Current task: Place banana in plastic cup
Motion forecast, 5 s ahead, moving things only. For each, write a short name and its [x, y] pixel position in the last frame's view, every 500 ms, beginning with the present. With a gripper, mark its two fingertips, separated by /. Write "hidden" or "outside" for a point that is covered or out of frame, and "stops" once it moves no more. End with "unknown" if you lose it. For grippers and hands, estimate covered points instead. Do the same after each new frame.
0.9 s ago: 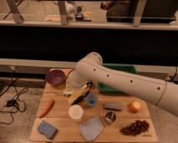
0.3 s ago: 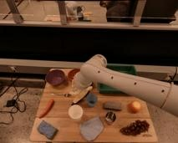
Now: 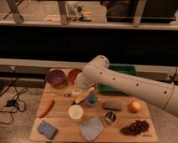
yellow banana: [85, 95] [86, 97] [87, 97] [88, 98] [88, 99] [88, 99] [86, 89] [86, 91] [86, 97] [86, 98] [88, 100]
robot's right gripper: [77, 91]/[74, 87] [78, 92]/[76, 88] [80, 93]/[77, 89] [80, 94]/[78, 90] [80, 95]/[78, 90] [80, 95]/[79, 90] [79, 84]/[78, 80] [80, 83]/[79, 78] [79, 91]/[78, 86] [79, 94]/[78, 89] [80, 95]/[79, 90]

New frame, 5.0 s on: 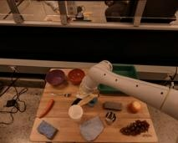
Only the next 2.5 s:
robot's right gripper: [80, 95]/[79, 90] [81, 96]/[80, 91] [81, 98]/[80, 93] [82, 101]/[79, 89] [83, 104]/[79, 86] [83, 104]/[79, 86]

